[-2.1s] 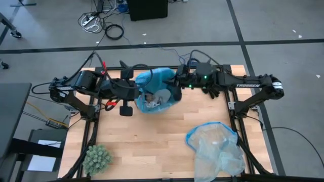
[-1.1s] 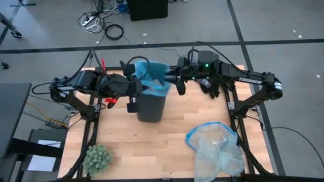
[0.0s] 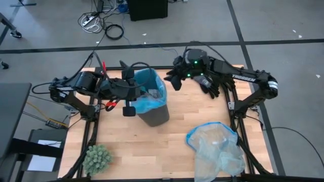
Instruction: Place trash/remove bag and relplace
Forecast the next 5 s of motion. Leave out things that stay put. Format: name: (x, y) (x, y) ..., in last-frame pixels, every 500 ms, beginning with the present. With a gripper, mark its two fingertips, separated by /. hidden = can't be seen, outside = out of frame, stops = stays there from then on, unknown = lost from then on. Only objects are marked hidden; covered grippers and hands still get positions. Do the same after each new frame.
grey trash bin: (149, 98) (148, 99) (142, 106) (142, 104) (136, 97) (134, 97) (135, 98) (137, 99) stops
blue trash bag with red drawstring: (148, 93) (146, 93) (141, 103) (142, 99) (135, 94) (133, 93) (134, 94) (137, 94) (139, 95) (141, 93) (138, 94)
robot's left gripper: (145, 93)/(145, 93) (144, 91)/(144, 91) (130, 102)/(130, 102) (130, 93)/(130, 93) (129, 87)/(129, 87) (129, 91)/(129, 91) (130, 91)/(130, 91) (131, 91)/(131, 91) (135, 87)/(135, 87) (134, 80)/(134, 80) (129, 84)/(129, 84)
robot's right gripper: (163, 79)/(165, 75) (163, 89)/(165, 84) (167, 99)/(169, 94) (166, 91)/(167, 88) (163, 90)/(163, 88) (159, 98)/(160, 96) (156, 98)/(156, 96) (156, 96)/(156, 96) (159, 89)/(159, 89) (167, 85)/(167, 85) (159, 93)/(160, 91)

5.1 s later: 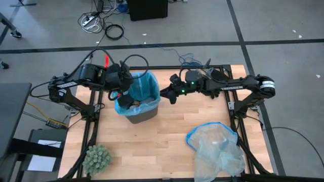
blue trash bag with red drawstring: (138, 95) (136, 95) (136, 96) (139, 96) (141, 94) (139, 88) (142, 89) (141, 87) (141, 87) (141, 87) (143, 84)
robot's left gripper: (130, 86)/(130, 86) (130, 91)/(130, 91) (131, 92)/(131, 92) (141, 89)/(141, 89) (135, 74)/(135, 74) (126, 60)/(126, 60) (136, 63)/(136, 63) (134, 55)/(134, 55) (133, 55)/(133, 55) (132, 54)/(132, 54) (127, 53)/(127, 53)
robot's right gripper: (158, 94)/(159, 92) (155, 98)/(155, 98) (164, 90)/(164, 90) (163, 85)/(163, 85) (160, 84)/(160, 84) (162, 89)/(162, 89) (168, 93)/(169, 91) (165, 93)/(165, 91) (163, 91)/(163, 90) (159, 94)/(160, 93) (173, 83)/(174, 81)

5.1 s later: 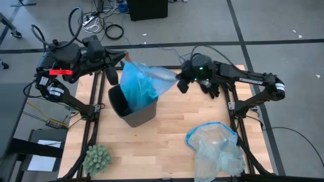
robot's left gripper: (127, 53)/(127, 53) (127, 53)/(127, 53) (130, 55)/(130, 55) (129, 55)/(129, 55) (129, 55)/(129, 55) (129, 55)/(129, 55) (129, 55)/(129, 55) (129, 55)/(129, 55) (138, 59)/(138, 59) (132, 50)/(132, 50) (130, 63)/(130, 63)
robot's right gripper: (175, 77)/(176, 76) (182, 60)/(183, 58) (174, 77)/(176, 73) (173, 81)/(174, 79) (174, 81)/(175, 79) (171, 82)/(172, 80) (172, 82)/(172, 81) (175, 76)/(175, 76) (179, 57)/(179, 57) (178, 72)/(178, 72) (178, 77)/(178, 77)

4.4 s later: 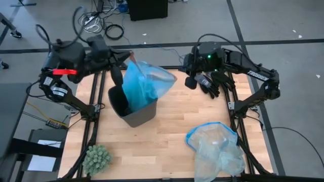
blue trash bag with red drawstring: (145, 83) (146, 86) (146, 90) (145, 92) (144, 92) (144, 90) (144, 87) (144, 85) stops
robot's left gripper: (132, 53)/(132, 53) (131, 58)/(131, 58) (131, 82)/(131, 82) (130, 83)/(130, 83) (130, 83)/(130, 83) (130, 83)/(130, 83) (130, 83)/(130, 83) (129, 78)/(129, 78) (133, 79)/(133, 79) (129, 60)/(129, 60) (143, 66)/(143, 67)
robot's right gripper: (178, 69)/(178, 69) (178, 74)/(178, 74) (185, 88)/(183, 86) (178, 90)/(175, 87) (178, 86)/(176, 84) (177, 87)/(176, 86) (176, 84)/(176, 84) (173, 66)/(173, 66) (168, 49)/(168, 49) (153, 61)/(153, 61) (169, 35)/(169, 35)

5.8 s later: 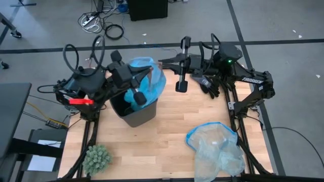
robot's left gripper: (151, 67)/(151, 68) (150, 62)/(157, 72) (156, 66)/(163, 78) (159, 68)/(163, 76) (162, 73)/(162, 73) (156, 65)/(156, 65) (156, 65)/(156, 65) (156, 63)/(156, 63) (154, 56)/(154, 56) (148, 51)/(148, 51) (146, 56)/(146, 56)
robot's right gripper: (159, 60)/(159, 60) (159, 63)/(159, 63) (159, 67)/(159, 67) (159, 70)/(159, 70) (158, 71)/(158, 71) (169, 73)/(169, 64) (159, 74)/(158, 66) (155, 75)/(155, 75) (154, 86)/(154, 86) (154, 94)/(154, 94) (160, 82)/(159, 74)

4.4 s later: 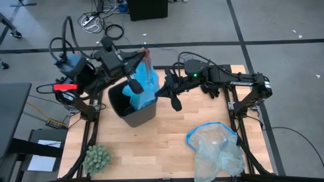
blue trash bag with red drawstring: (142, 84) (143, 87) (142, 86) (141, 86) (140, 89) (140, 92) (140, 93) (141, 94) (139, 92) (135, 87) (131, 80)
robot's left gripper: (147, 50)/(147, 50) (147, 58)/(147, 58) (146, 55)/(146, 55) (141, 47)/(141, 47) (145, 63)/(145, 64) (144, 80)/(144, 80) (147, 81)/(147, 81) (145, 76)/(145, 76) (140, 68)/(140, 68) (127, 53)/(127, 53) (108, 20)/(108, 20)
robot's right gripper: (154, 95)/(154, 95) (162, 82)/(162, 76) (151, 82)/(150, 74) (148, 89)/(148, 89) (156, 91)/(155, 90) (156, 81)/(154, 70) (147, 83)/(145, 73) (139, 85)/(139, 85) (140, 91)/(140, 91) (149, 75)/(149, 72) (159, 71)/(159, 68)

